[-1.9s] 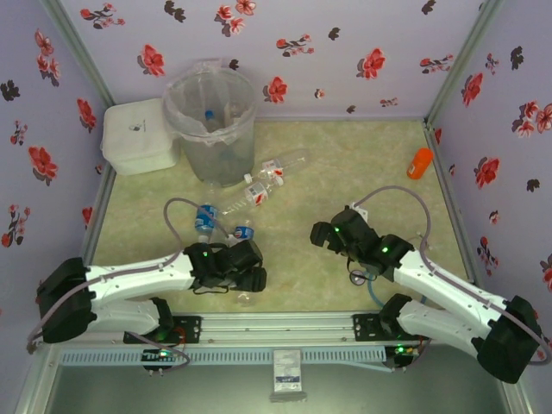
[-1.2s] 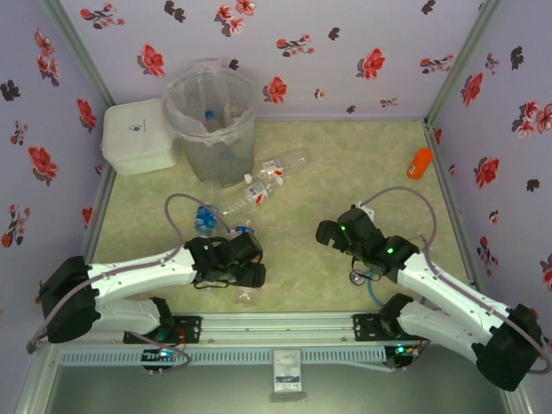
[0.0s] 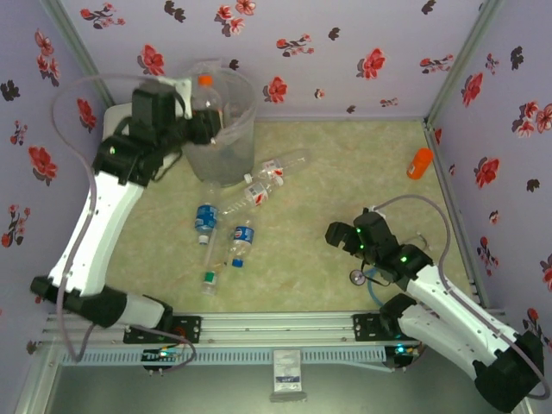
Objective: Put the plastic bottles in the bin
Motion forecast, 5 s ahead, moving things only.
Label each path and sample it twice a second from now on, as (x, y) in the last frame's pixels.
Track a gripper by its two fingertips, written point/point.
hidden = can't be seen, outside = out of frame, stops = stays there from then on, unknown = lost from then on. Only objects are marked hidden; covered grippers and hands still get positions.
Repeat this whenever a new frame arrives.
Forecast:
clear bottle with orange cap: (207, 109) (212, 114) (217, 123) (219, 132) stops
clear bottle with green label: (213, 262) (213, 262) (213, 262) (213, 262) (213, 262) (213, 262) (215, 260) (216, 249) (204, 155) (201, 89) (215, 106)
robot's left gripper: (202, 118)/(216, 117) (197, 87)/(208, 85) (206, 126)/(224, 127) (195, 104)/(225, 107) (178, 149)/(215, 155) (195, 231)/(223, 233) (209, 247)/(227, 247) (212, 235)/(227, 235) (187, 130)/(203, 129) (182, 76)/(195, 73) (209, 103)/(220, 101)
robot's right gripper: (333, 231)/(361, 242) (338, 236)/(366, 246) (337, 237)/(365, 247) (336, 238)/(365, 248) (335, 235)/(364, 244) (331, 234)/(359, 242) (329, 233)/(356, 242) (329, 233)/(356, 243) (331, 233)/(358, 242) (341, 239)/(369, 249) (343, 241)/(372, 251)

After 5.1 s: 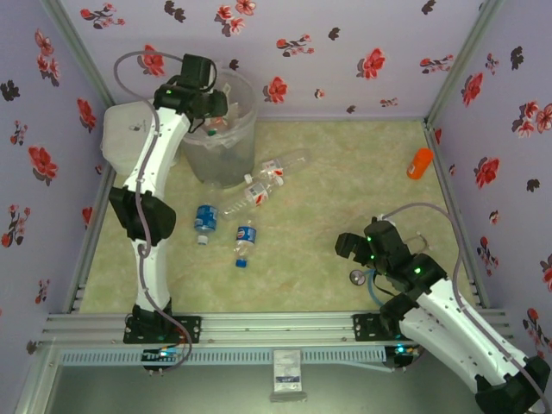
blue-label bottle with white cap: (207, 211) (205, 216) (205, 216) (205, 216) (205, 215) (205, 215) (205, 215) (195, 199) (195, 154) (196, 108) (199, 105)
robot's left gripper: (210, 107)/(220, 106) (208, 121)/(229, 120) (199, 106)/(231, 106) (162, 112)/(201, 113) (175, 213)/(201, 208) (194, 217)/(213, 212) (199, 214)/(211, 212) (185, 203)/(197, 200) (168, 122)/(180, 119) (185, 84)/(195, 81) (190, 105)/(201, 104)

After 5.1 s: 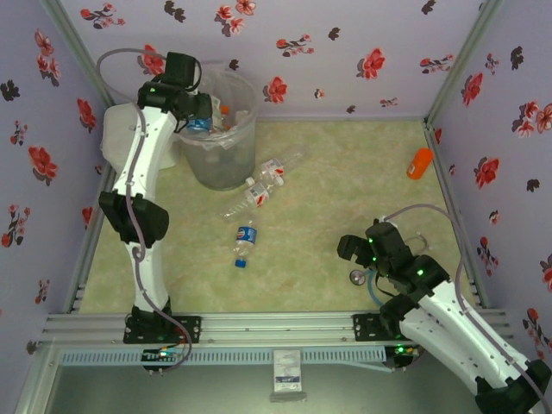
blue-label bottle with blue cap: (245, 240) (245, 240) (245, 240) (245, 240) (245, 240) (245, 240) (245, 240) (245, 240) (244, 236) (231, 198) (211, 138)
robot's left gripper: (190, 110)/(203, 109) (182, 114)/(212, 112) (180, 94)/(200, 92) (193, 117)/(204, 117) (184, 94)/(215, 97) (211, 166)/(246, 178) (224, 237)/(254, 243) (234, 239)/(256, 242) (238, 238)/(252, 240) (234, 217)/(248, 219) (202, 146)/(217, 148)
robot's right gripper: (345, 244)/(374, 253) (345, 244)/(374, 253) (344, 243)/(373, 253) (340, 242)/(368, 252) (336, 238)/(364, 248) stops

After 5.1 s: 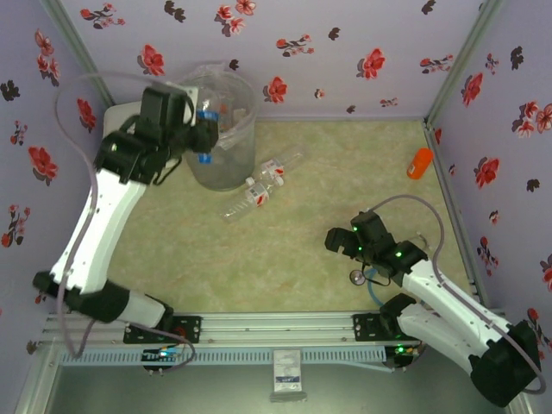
blue-label bottle with blue cap: (207, 126) (222, 97) (225, 121) (226, 130) stops
clear bottle with red-white label: (250, 198) (250, 198) (251, 199) (251, 199) (251, 199) (258, 204) (267, 210) (276, 216) (277, 215) (276, 211) (275, 208)
robot's left gripper: (198, 128)/(212, 129) (214, 94)/(225, 95) (209, 120)/(237, 126) (191, 105)/(224, 113) (188, 199)/(217, 205) (188, 215)/(217, 217) (189, 209)/(219, 212) (207, 207)/(235, 211) (227, 208)/(254, 210) (215, 212)/(240, 204) (217, 217)/(240, 204)
robot's right gripper: (333, 238)/(361, 247) (337, 240)/(366, 249) (338, 243)/(367, 251) (335, 240)/(364, 249) (303, 212)/(325, 223) (264, 185)/(284, 196) (260, 184)/(278, 193) (279, 188)/(291, 192) (283, 211)/(309, 210) (281, 236)/(305, 229) (285, 231)/(300, 228)

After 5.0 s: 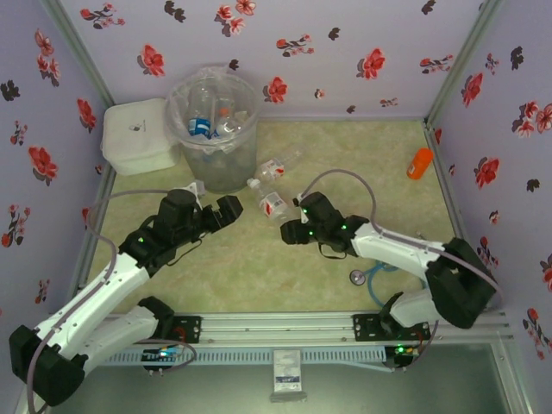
clear bottle with red-white label: (275, 208) (268, 228) (264, 230) (243, 201) (187, 114) (192, 94) (197, 104) (202, 113) (197, 111) (198, 112) (204, 109)
robot's left gripper: (217, 217)/(240, 204) (231, 214)/(251, 200) (245, 213)/(254, 207) (229, 185)/(236, 181) (137, 88)/(147, 82) (161, 55)/(173, 53) (187, 89)/(198, 92) (199, 95)/(209, 98) (190, 93)/(203, 96) (182, 95)/(208, 100) (196, 95)/(209, 98)
robot's right gripper: (285, 231)/(300, 228) (280, 251)/(291, 246) (276, 255)/(287, 249) (273, 252)/(294, 241) (297, 246)/(323, 239) (309, 249)/(337, 243) (311, 249)/(339, 244) (311, 250)/(340, 245) (312, 247)/(341, 244) (305, 218)/(334, 220) (298, 194)/(325, 201)

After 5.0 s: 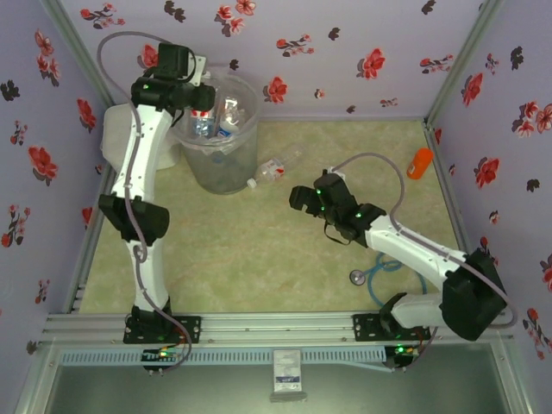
clear bottle with red-white label: (279, 165) (278, 164) (277, 163) (279, 165) (293, 177) (301, 206) (291, 226) (292, 225) (257, 170) (208, 93) (201, 81)
robot's left gripper: (196, 96)/(209, 98) (190, 95)/(211, 97) (179, 99)/(212, 100) (162, 109)/(199, 110) (170, 138)/(204, 135) (219, 163)/(245, 157) (262, 191)/(287, 186) (277, 194)/(297, 190) (279, 181)/(294, 178) (161, 55)/(181, 51) (191, 61)/(208, 60)
robot's right gripper: (298, 194)/(325, 201) (285, 180)/(309, 194) (276, 169)/(298, 186) (269, 159)/(286, 175) (292, 177)/(303, 185) (305, 213)/(312, 214) (296, 231)/(302, 228) (298, 229)/(304, 226) (290, 231)/(312, 220) (303, 233)/(329, 224) (308, 237)/(335, 229)

